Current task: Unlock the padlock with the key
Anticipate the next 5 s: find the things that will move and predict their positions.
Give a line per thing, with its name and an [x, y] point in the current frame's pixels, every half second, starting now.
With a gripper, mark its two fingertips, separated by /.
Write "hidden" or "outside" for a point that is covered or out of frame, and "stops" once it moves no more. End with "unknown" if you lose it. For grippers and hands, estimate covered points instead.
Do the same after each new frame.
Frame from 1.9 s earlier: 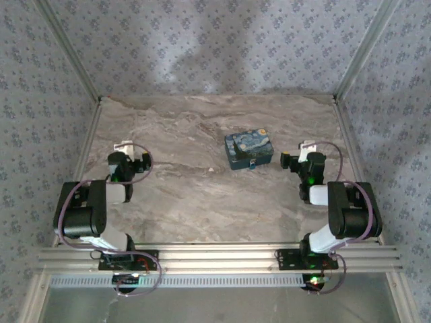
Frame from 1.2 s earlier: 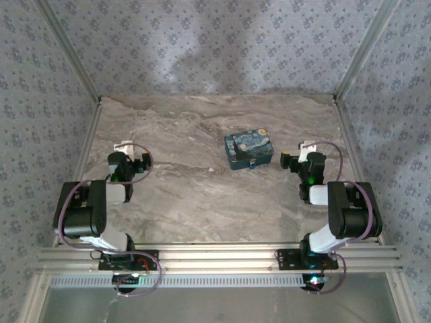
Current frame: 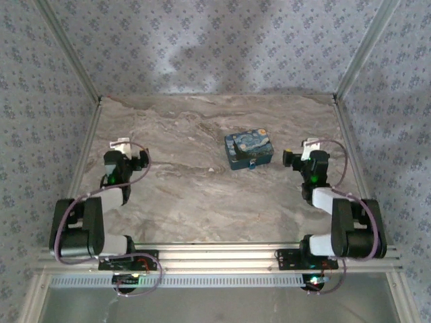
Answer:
small silver key: [259, 217] [259, 217] [259, 217] hidden hidden hidden hidden hidden [224, 157] stops
robot's left gripper: [120, 150]/[143, 149] [141, 146]/[161, 139] [184, 156]/[202, 152] [195, 156]/[213, 154] [195, 156]/[213, 153] [195, 156]/[213, 153] [193, 154]/[211, 151] [195, 153]/[208, 145] [211, 160]/[217, 145] [220, 158]/[222, 150] [221, 155]/[221, 155]
robot's right gripper: [289, 150]/[313, 150] [278, 147]/[298, 151] [257, 203]/[273, 204] [255, 217]/[265, 217] [255, 218]/[261, 218] [258, 219]/[260, 219] [260, 218]/[260, 218] [252, 197]/[252, 197] [236, 162]/[236, 162] [225, 158]/[225, 158] [225, 159]/[225, 159]

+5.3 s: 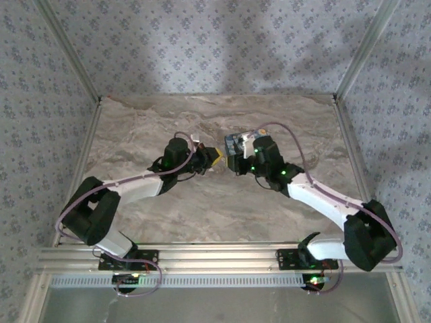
blue Starry Night tin box: [249, 149] [249, 149] [249, 149] [249, 149] [249, 149] [249, 149] [249, 149] [249, 149] [249, 149] [246, 151] [229, 151]
small blue padlock: hidden hidden hidden hidden hidden hidden [253, 166] [253, 166] [253, 166] [248, 168] [226, 168]
robot's left gripper: [221, 154]/[221, 154] [222, 147]/[222, 147] [223, 147]/[223, 147] [223, 147]/[223, 147] [223, 148]/[224, 147] [212, 138]/[225, 136] [214, 142]/[232, 138] [220, 152]/[238, 145] [225, 156]/[240, 151] [220, 159]/[233, 154] [198, 155]/[211, 150]
robot's right gripper: [227, 159]/[230, 158] [230, 152]/[235, 150] [223, 156]/[226, 155] [222, 154]/[224, 153] [224, 155]/[224, 155] [243, 153]/[243, 153] [272, 161]/[272, 161] [282, 167]/[282, 167] [283, 168]/[283, 168] [283, 168]/[283, 168] [275, 170]/[275, 170]

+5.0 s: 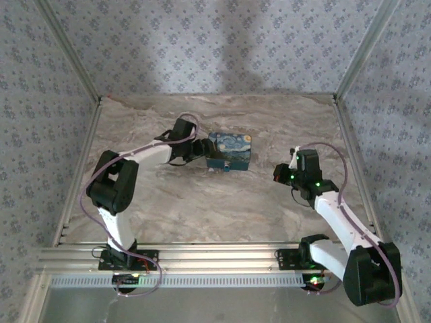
blue Starry Night tin box: [229, 151] [220, 150] stops
small blue padlock: [226, 168] [214, 166] [214, 166] [214, 166] hidden hidden hidden hidden hidden hidden hidden
small silver key: hidden [258, 161] [233, 148] [229, 147] [227, 148] [225, 148] [225, 148] [223, 149] [223, 149] [226, 151] [230, 157]
robot's left gripper: [199, 155]/[211, 150] [185, 149]/[201, 144] [182, 159]/[197, 158] [201, 169]/[213, 171] [206, 166]/[216, 168] [208, 166]/[217, 168] [209, 167]/[217, 169] [208, 166]/[215, 167] [209, 166]/[214, 167] [210, 166]/[213, 167] [213, 169]/[216, 169]
robot's right gripper: [275, 170]/[275, 170] [261, 163]/[261, 163] [236, 150]/[236, 150] [231, 149]/[231, 149] [230, 149]/[230, 149] [228, 150]/[228, 150] [227, 150]/[227, 150] [225, 151]/[225, 151] [225, 151]/[225, 151] [226, 153]/[226, 153] [233, 157]/[233, 157]

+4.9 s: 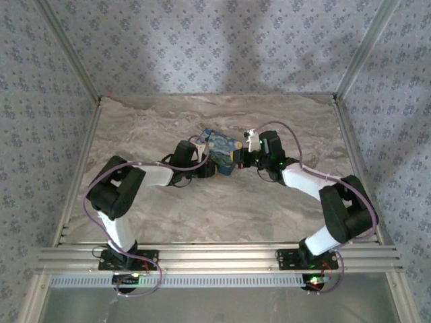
small silver key: [230, 153] [230, 174] [228, 176] [226, 176] [225, 175] [224, 174] stops
robot's right gripper: [232, 154]/[232, 154] [233, 175]/[233, 175] [231, 179]/[231, 179] [229, 178]/[229, 178] [228, 178]/[228, 178] [227, 176]/[227, 176] stops

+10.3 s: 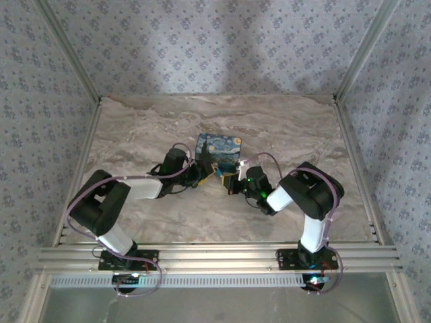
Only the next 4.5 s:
robot's left gripper: [207, 177]/[214, 171] [211, 177]/[217, 170] [214, 176]/[218, 171] [217, 174]/[220, 170] [219, 172]/[220, 170] stops
robot's right gripper: [223, 177]/[223, 177] [222, 179]/[222, 179] [222, 179]/[222, 179] [221, 177]/[221, 177] [221, 176]/[222, 177] [226, 168]/[234, 170] [221, 184]/[233, 170] [221, 188]/[229, 173] [220, 180]/[224, 171] [221, 176]/[222, 175]

